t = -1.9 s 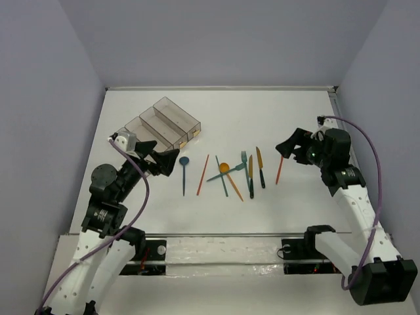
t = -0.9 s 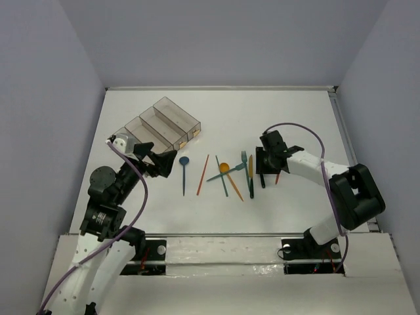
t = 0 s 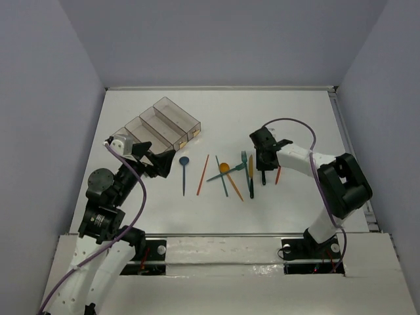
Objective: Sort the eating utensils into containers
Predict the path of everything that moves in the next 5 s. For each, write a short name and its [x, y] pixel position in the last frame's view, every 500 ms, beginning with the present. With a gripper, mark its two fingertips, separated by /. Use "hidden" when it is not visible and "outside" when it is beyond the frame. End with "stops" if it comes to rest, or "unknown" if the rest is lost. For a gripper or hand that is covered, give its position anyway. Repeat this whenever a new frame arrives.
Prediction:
gold knife with dark handle: [262, 164] [207, 119] [128, 133] hidden [137, 152] stops
gold knife with dark handle: [251, 177] [251, 177] hidden hidden [251, 177] [251, 177] [251, 177] [251, 177] [251, 177] [251, 172] [248, 157]
robot's left gripper: [151, 142]/[174, 149] [137, 141]/[162, 144] [124, 142]/[149, 141] [125, 142]/[150, 142] [125, 142]/[150, 142] [125, 143]/[150, 142] [126, 142]/[151, 142] [129, 142]/[154, 141] [131, 142]/[156, 141] [152, 141]/[173, 143] [183, 151]/[189, 151]
robot's right gripper: [263, 168]/[264, 168] [207, 127]/[208, 127] [132, 143]/[133, 142] [135, 148]/[136, 148] [135, 153]/[141, 149] [171, 137]/[177, 134] [251, 186]/[256, 186] [254, 189]/[258, 190] [250, 191]/[254, 191] [253, 191]/[256, 192] [250, 175]/[253, 174]

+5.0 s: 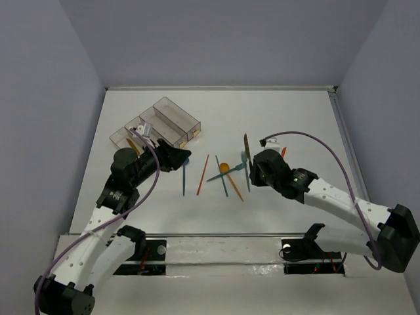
gold knife with dark handle: [249, 157] [197, 142] [190, 144] [188, 143] [162, 140] [138, 139] [133, 149] [132, 156] stops
robot's left gripper: [183, 151]/[190, 151] [199, 165]/[204, 164] [195, 157]/[199, 157] [196, 156]/[196, 156] [181, 147]/[182, 146] [142, 146]/[143, 146] [134, 149]/[135, 149] [128, 154]/[138, 144] [131, 139]/[145, 131] [144, 141]/[167, 143] [135, 146]/[159, 146]
robot's right gripper: [250, 175]/[253, 174] [206, 164]/[208, 163] [199, 167]/[201, 166] [198, 168]/[200, 166] [203, 174]/[216, 165] [221, 186]/[234, 178] [228, 188]/[240, 180] [228, 190]/[240, 182] [216, 188]/[223, 185] [184, 174]/[192, 171] [181, 171]/[184, 170]

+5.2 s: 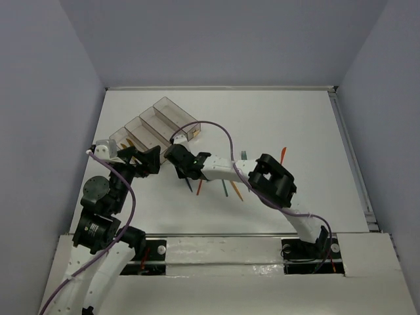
blue spoon: [183, 174] [190, 136] [182, 110] [175, 111] [176, 115] [175, 119] stops
robot's right gripper: [184, 169]/[184, 169] [190, 132]/[190, 132] [176, 104]/[176, 104] [174, 113]/[174, 113] [175, 109]/[176, 108] [175, 112]/[180, 108] [215, 141]/[216, 140] [232, 177]/[240, 176] [234, 172]/[241, 172] [246, 174]/[249, 174] [250, 174]/[250, 174]

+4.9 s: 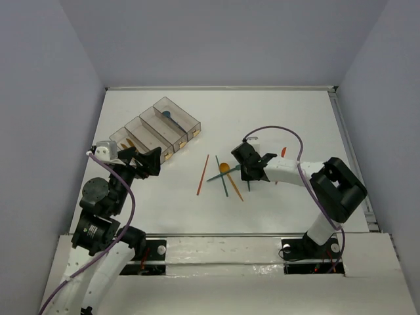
teal fork: [246, 171] [252, 157] [190, 119] [161, 118] [169, 128] stops
robot's right gripper: [248, 175]/[248, 175] [255, 160]/[255, 160] [192, 126]/[192, 126] [164, 124]/[164, 124] [162, 128]/[167, 124] [186, 130]/[190, 128] [231, 167]/[242, 167] [230, 166]/[237, 168] [230, 167]/[236, 168] [231, 163]/[237, 164] [234, 162]/[235, 162]

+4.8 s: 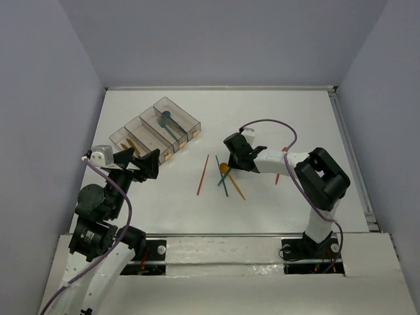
teal fork: [230, 169] [233, 167] [219, 147] [195, 124] [172, 114] [165, 120] [164, 126] [160, 133] stops
orange spoon: [232, 181] [242, 178] [242, 178] [242, 178] [242, 178] [242, 178] [242, 178] [242, 178] [241, 179] [241, 180] [245, 175]
robot's right gripper: [232, 162]/[236, 162] [234, 161]/[234, 161] [229, 146]/[229, 146] [190, 114]/[190, 114] [164, 99]/[164, 99] [157, 112]/[157, 112] [157, 121]/[163, 117] [188, 121]/[193, 119] [239, 177]/[247, 175] [241, 184]/[251, 180] [247, 178]/[248, 178]

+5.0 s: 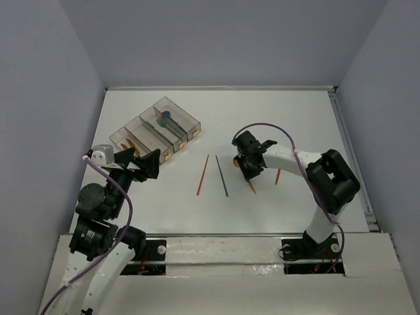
orange spoon: [245, 175] [212, 135] [182, 104] [178, 104] [178, 111] [177, 118] stops
orange plastic knife: [281, 165] [281, 165] [281, 165] hidden hidden [281, 165] [281, 165] [281, 165] [281, 165] [263, 155] [240, 142]
robot's left gripper: [134, 147]/[158, 149] [134, 147]/[158, 149] [135, 147]/[160, 148] [135, 147]/[160, 148] [135, 147]/[159, 148] [133, 146]/[157, 147] [132, 146]/[156, 147] [131, 148]/[156, 151] [128, 150]/[152, 154] [126, 151]/[150, 155] [128, 150]/[152, 152]
robot's right gripper: [247, 178]/[248, 178] [222, 139]/[222, 139] [184, 109]/[184, 109] [179, 111]/[179, 110] [175, 117]/[180, 113] [190, 118]/[195, 115] [242, 162]/[247, 162] [280, 159]/[287, 161] [278, 167]/[283, 169] [279, 167]/[279, 167] [244, 147]/[244, 147]

